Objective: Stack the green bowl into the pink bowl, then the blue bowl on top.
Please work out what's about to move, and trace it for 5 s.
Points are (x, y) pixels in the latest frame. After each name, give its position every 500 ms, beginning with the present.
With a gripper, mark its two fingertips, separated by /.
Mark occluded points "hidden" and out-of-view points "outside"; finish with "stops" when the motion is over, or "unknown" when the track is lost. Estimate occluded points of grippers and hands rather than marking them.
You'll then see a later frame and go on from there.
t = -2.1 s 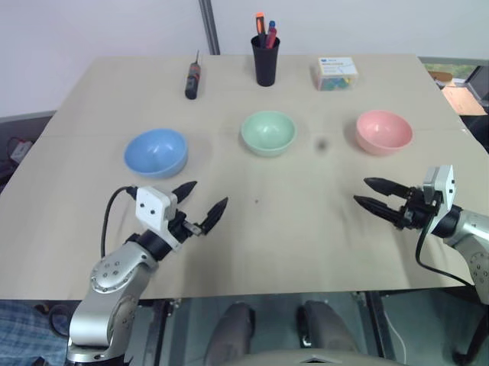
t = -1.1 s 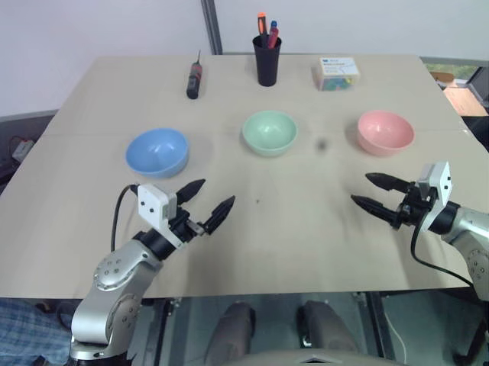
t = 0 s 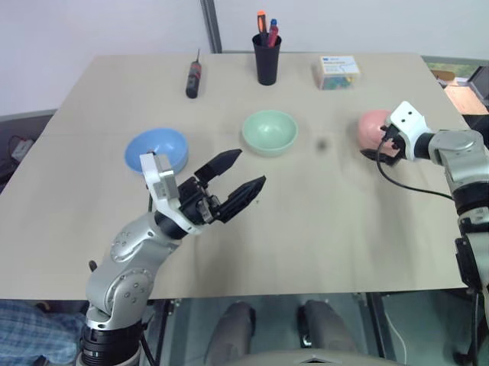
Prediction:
pink bowl: (385, 133) (391, 122) (349, 132) (285, 195) stops
green bowl: (269, 133) (269, 133) (269, 133) (269, 133) (269, 133) (269, 133) (269, 133) (266, 132) (260, 122) (282, 137) (288, 178)
left gripper: (242, 149)/(266, 176) (239, 150)/(262, 175) (237, 155)/(259, 179) (234, 159)/(256, 183) (228, 147)/(254, 167) (249, 129)/(270, 156) (263, 136)/(279, 156) (268, 141)/(279, 151) (269, 137)/(276, 143) (286, 156)/(290, 164) (292, 175)/(291, 195)
right gripper: (380, 128)/(360, 151) (374, 134)/(368, 143) (341, 152)/(336, 161) (288, 204)/(290, 221) (296, 150)/(290, 191) (330, 132)/(313, 168) (344, 134)/(323, 172) (349, 129)/(325, 169) (348, 132)/(324, 172) (363, 136)/(339, 176) (373, 139)/(350, 177)

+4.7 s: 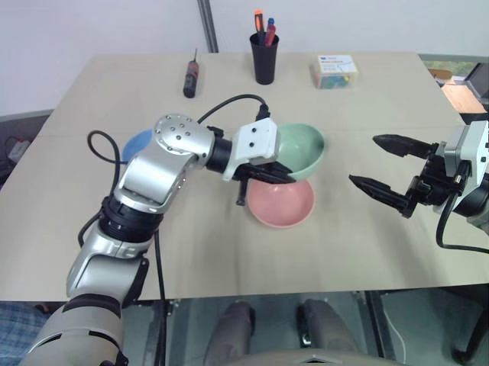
green bowl: (292, 153) (286, 195) stops
blue bowl: (157, 153) hidden (157, 153) (157, 153) (153, 150) (147, 144) (146, 138) (204, 123) (264, 142) (283, 175) (285, 189)
left gripper: (293, 172)/(296, 181) (292, 177)/(288, 205) (238, 141)/(248, 171) (200, 143)/(216, 165) (178, 147)/(193, 163) (166, 153)/(177, 164) (159, 156)/(167, 163) (205, 149)/(209, 155) (246, 171)/(246, 175) (269, 182)/(256, 199) (280, 162)/(260, 199)
right gripper: (372, 138)/(348, 176) (374, 140)/(351, 178) (366, 135)/(346, 177) (352, 140)/(340, 189) (346, 143)/(336, 194) (343, 145)/(334, 194) (342, 146)/(332, 194) (339, 145)/(329, 192) (338, 144)/(328, 192) (340, 146)/(329, 192) (343, 148)/(332, 193)

